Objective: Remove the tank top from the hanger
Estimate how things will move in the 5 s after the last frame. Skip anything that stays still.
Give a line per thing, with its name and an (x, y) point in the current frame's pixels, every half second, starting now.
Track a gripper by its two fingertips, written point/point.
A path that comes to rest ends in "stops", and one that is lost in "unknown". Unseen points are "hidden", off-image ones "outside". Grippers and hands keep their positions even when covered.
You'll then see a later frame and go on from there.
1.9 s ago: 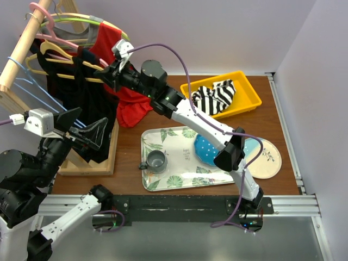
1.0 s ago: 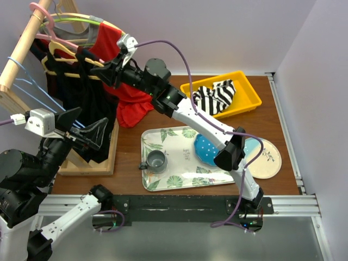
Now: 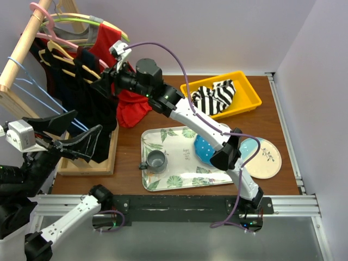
robot's left gripper: (78, 110)/(101, 123) (80, 110)/(103, 124) (81, 110)/(104, 124) (82, 88)/(106, 93) (83, 64)/(104, 61) (75, 50)/(91, 44) (53, 51)/(65, 44) (56, 52)/(66, 47) (57, 54)/(65, 51) (58, 56)/(66, 52) (59, 51)/(59, 51)
robot's right gripper: (91, 84)/(99, 76) (94, 85)/(103, 80) (92, 88)/(104, 80) (99, 85)/(112, 75) (131, 97)/(147, 83) (139, 103)/(154, 89) stops

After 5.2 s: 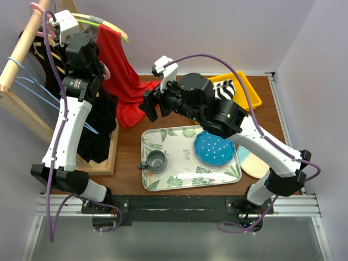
black tank top: (87, 106) (86, 107) (84, 109) (82, 113) (80, 114) (80, 114) (80, 114) (81, 114) (82, 115) (84, 114) (85, 112)
yellow hanger: (64, 65) (62, 64) (59, 68) (55, 76) (53, 79) (53, 78) (54, 78) (57, 80) (63, 83) (66, 82) (68, 78)
robot's left gripper: (59, 51)/(59, 51) (57, 49)/(57, 49) (55, 52)/(56, 52) (55, 59)/(56, 59) (57, 63)/(58, 63) (59, 63)/(59, 63) (61, 62)/(61, 62) (60, 67)/(68, 63) (53, 66)/(74, 58) (54, 67)/(77, 60) (56, 65)/(80, 58)
robot's right gripper: (140, 105)/(155, 91) (140, 105)/(155, 91) (133, 102)/(148, 89) (120, 99)/(134, 88) (80, 124)/(95, 111) (75, 113)/(86, 107) (77, 101)/(84, 97) (82, 100)/(82, 99) (89, 95)/(89, 95) (97, 84)/(97, 84) (97, 74)/(97, 74)

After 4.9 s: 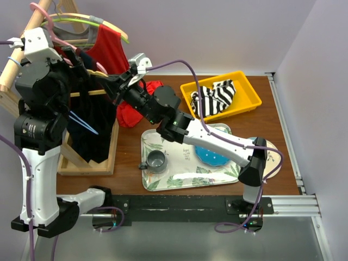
black tank top: (85, 112) (85, 110) (86, 108) (88, 106) (92, 105) (104, 107) (108, 112) (111, 116) (112, 118) stops
yellow hanger: (69, 79) (67, 74) (69, 71) (73, 67) (87, 62) (107, 64) (109, 76) (113, 83) (113, 86) (111, 88) (110, 89)
robot's left gripper: (57, 65)/(80, 58) (47, 56)/(70, 49) (49, 48)/(73, 42) (46, 45)/(70, 40) (54, 47)/(77, 43) (68, 49)/(89, 44) (81, 47)/(97, 42) (97, 48)/(97, 48) (95, 55)/(95, 55) stops
robot's right gripper: (98, 75)/(98, 75) (98, 72)/(98, 72) (101, 72)/(102, 72) (101, 59)/(101, 58) (124, 63)/(125, 62) (148, 65)/(148, 65) (151, 74)/(151, 74) (153, 83)/(158, 76) (155, 87)/(167, 80) (122, 101)/(136, 97) (124, 90)/(136, 86)

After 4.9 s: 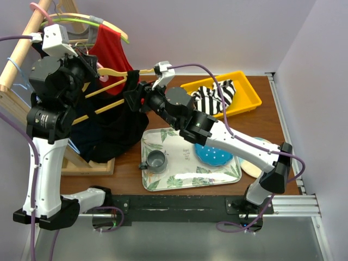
black tank top: (113, 119) (113, 119) (124, 113) (122, 124) (113, 129) (115, 133) (117, 134) (118, 133) (123, 127) (133, 113) (204, 53)
yellow hanger: (110, 89) (110, 89) (109, 88) (114, 85) (119, 83) (123, 85) (127, 102) (131, 112) (131, 118) (130, 126) (125, 127)
robot's left gripper: (95, 56)/(95, 56) (93, 57)/(93, 57) (86, 56)/(86, 56) (88, 49)/(88, 49) (93, 46)/(93, 46) (93, 44)/(93, 44) (103, 53)/(103, 53) (114, 69)/(114, 69) (114, 71)/(114, 71) (112, 81)/(112, 81) (112, 87)/(112, 87)
robot's right gripper: (124, 92)/(136, 89) (135, 80)/(135, 80) (186, 68)/(186, 68) (165, 91)/(167, 91) (142, 112)/(152, 96) (113, 118)/(120, 102) (112, 110)/(112, 110) (113, 108)/(113, 108) (124, 98)/(124, 98) (146, 72)/(146, 72) (203, 2)/(203, 2)

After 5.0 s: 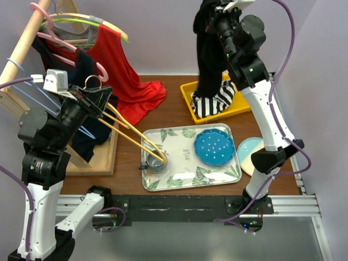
black tank top: (210, 48) (211, 72) (213, 90) stops
yellow hanger: (124, 127) (123, 124) (121, 121) (120, 118) (120, 115) (118, 114) (117, 115) (116, 115) (114, 115) (99, 110) (88, 85)
robot's left gripper: (111, 86)/(111, 86) (110, 84)/(110, 84) (108, 79)/(108, 79) (111, 77)/(111, 77) (111, 77)/(111, 77) (105, 78)/(105, 78) (104, 81)/(104, 81) (103, 81)/(103, 81) (102, 81)/(102, 81) (76, 71)/(100, 70) (53, 67)/(78, 67)
robot's right gripper: (207, 4)/(207, 4) (216, 42)/(216, 42) (232, 79)/(233, 79) (230, 70)/(244, 73) (192, 84)/(204, 80) (175, 109)/(179, 100) (158, 131)/(164, 121) (154, 130)/(160, 122) (152, 131)/(152, 130) (143, 123)/(143, 122) (132, 103)/(132, 103)

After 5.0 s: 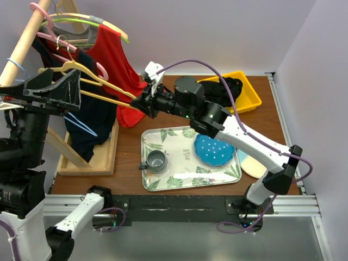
yellow hanger: (87, 83) (69, 78) (62, 77) (62, 75) (79, 73) (113, 71) (120, 80) (122, 82) (125, 89) (124, 93) (118, 93)
robot's left gripper: (53, 67)/(78, 67) (54, 65)/(78, 64) (87, 59)/(110, 60) (94, 55)/(117, 58) (89, 57)/(111, 58) (88, 60)/(99, 60) (99, 58)/(111, 59) (100, 55)/(111, 56) (98, 52)/(108, 53) (96, 53)/(108, 53) (65, 60)/(92, 62)
robot's right gripper: (131, 102)/(131, 102) (111, 92)/(111, 92) (106, 94)/(106, 94) (105, 92)/(105, 92) (125, 91)/(125, 91) (158, 96)/(158, 95) (164, 102)/(164, 102) (166, 105)/(166, 105) (172, 110)/(173, 110) (173, 112)/(173, 112) (158, 107)/(158, 107)

